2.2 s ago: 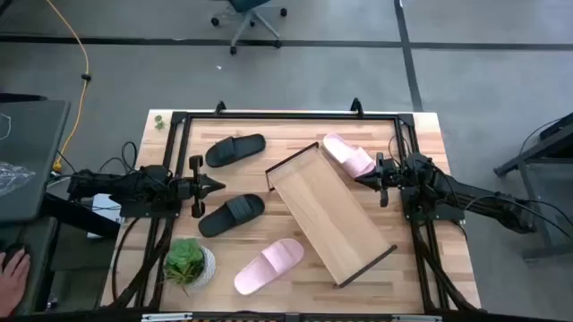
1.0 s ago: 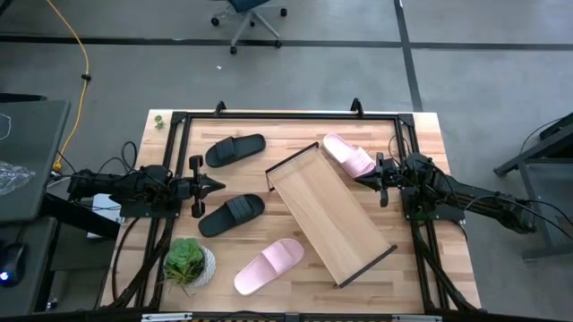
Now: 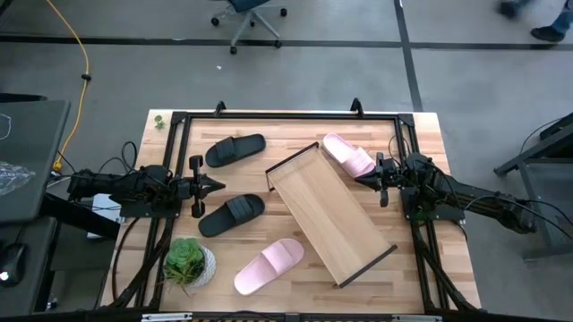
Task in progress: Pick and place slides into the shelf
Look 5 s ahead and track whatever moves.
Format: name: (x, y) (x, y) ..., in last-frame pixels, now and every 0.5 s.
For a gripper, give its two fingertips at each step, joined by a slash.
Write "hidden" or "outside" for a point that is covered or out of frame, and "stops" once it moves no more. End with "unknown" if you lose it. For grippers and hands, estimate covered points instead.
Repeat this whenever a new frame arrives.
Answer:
robot's left gripper: (225, 187)/(225, 187) (225, 187)/(225, 187) (225, 187)/(225, 187) (225, 187)/(225, 187) (225, 187)/(225, 187) (225, 187)/(225, 187) (225, 187)/(225, 187) (225, 186)/(225, 186) (225, 185)/(225, 185) (221, 181)/(221, 181) (219, 176)/(219, 176)
robot's right gripper: (355, 180)/(355, 180) (355, 180)/(355, 180) (355, 180)/(355, 180) (355, 177)/(355, 177) (355, 177)/(355, 177) (355, 176)/(355, 176) (356, 166)/(356, 166) (356, 164)/(356, 164) (365, 148)/(365, 148) (383, 134)/(383, 134) (395, 124)/(395, 124)

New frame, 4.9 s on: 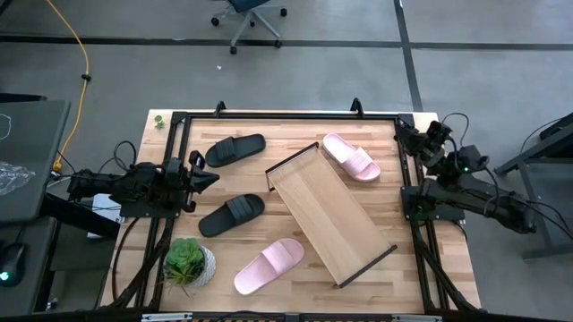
robot's left gripper: (220, 177)/(220, 177) (218, 174)/(218, 174) (210, 165)/(210, 165) (205, 154)/(205, 154) (219, 149)/(219, 149) (227, 145)/(227, 145) (243, 171)/(243, 171) (259, 196)/(259, 196) (253, 210)/(253, 210) (262, 235)/(262, 236) (266, 259)/(266, 259)
robot's right gripper: (395, 125)/(395, 125) (393, 124)/(393, 124) (392, 125)/(392, 125) (374, 121)/(374, 121) (355, 118)/(355, 118) (345, 125)/(348, 122) (347, 130)/(349, 128) (346, 132)/(349, 129) (346, 137)/(348, 133) (346, 142)/(347, 139) (347, 144)/(348, 140)

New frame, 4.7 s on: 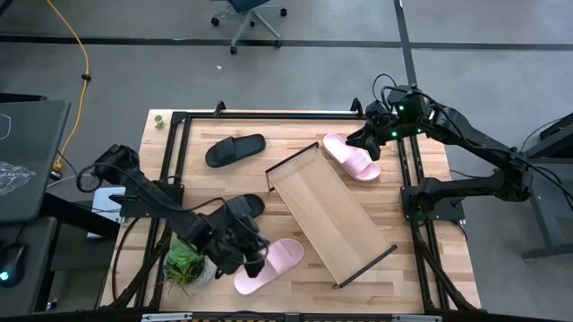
robot's left gripper: (269, 245)/(269, 245) (265, 259)/(265, 259) (264, 259)/(264, 259) (264, 267)/(261, 271) (270, 261)/(264, 268) (273, 262)/(268, 268) (281, 253)/(277, 259) (281, 256)/(279, 259) (280, 262)/(279, 262) (277, 261)/(277, 261) (273, 256)/(273, 256)

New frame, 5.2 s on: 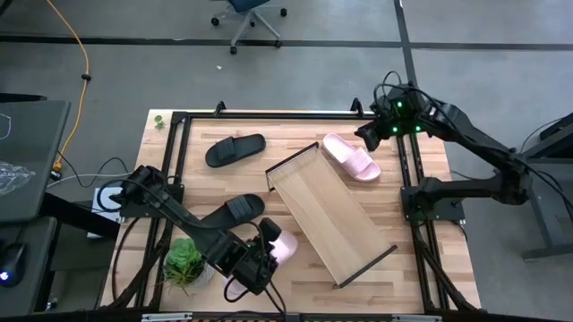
pink slide sandal: (261, 265) (259, 253) (266, 239) (276, 213) (291, 189) (301, 181) (302, 178) (300, 173) stops
robot's left gripper: (273, 247)/(273, 247) (267, 237)/(267, 237) (273, 225)/(273, 225) (282, 194)/(282, 194) (305, 176)/(305, 176) (316, 166)/(316, 166) (313, 169)/(313, 169) (311, 156)/(311, 156) (309, 157)/(309, 157) (305, 155)/(304, 157) (307, 156)/(304, 160)

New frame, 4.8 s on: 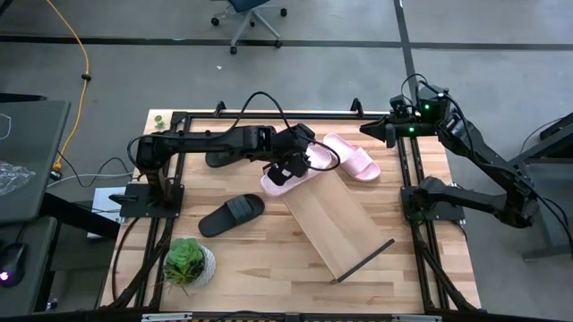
robot's left gripper: (306, 156)/(304, 159) (308, 154)/(303, 161) (313, 139)/(310, 147) (302, 151)/(300, 160) (306, 171)/(305, 181) (305, 172)/(304, 182) (304, 167)/(303, 177) (299, 160)/(298, 170) stops
robot's right gripper: (360, 130)/(361, 128) (360, 130)/(361, 128) (360, 131)/(361, 130) (356, 139)/(358, 138) (358, 145)/(360, 144) (370, 149)/(372, 148) (376, 149)/(378, 152) (376, 149)/(378, 152) (369, 154)/(372, 157) (362, 161)/(366, 164) (360, 161)/(365, 164)

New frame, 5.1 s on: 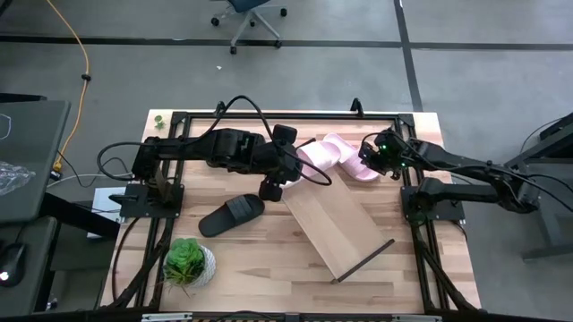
pink slide sandal: (351, 157) (351, 157) (351, 157) (351, 157) (351, 157) (349, 156) (347, 154) (346, 153) (346, 151) (346, 149) (346, 140)
robot's right gripper: (361, 163)/(366, 167) (361, 164)/(365, 168) (364, 165)/(368, 170) (365, 164)/(368, 169) (360, 162)/(363, 167) (356, 161)/(359, 166) (356, 161)/(357, 163) (356, 158)/(356, 158) (354, 155)/(354, 155) (354, 151)/(354, 151) (354, 142)/(354, 142)

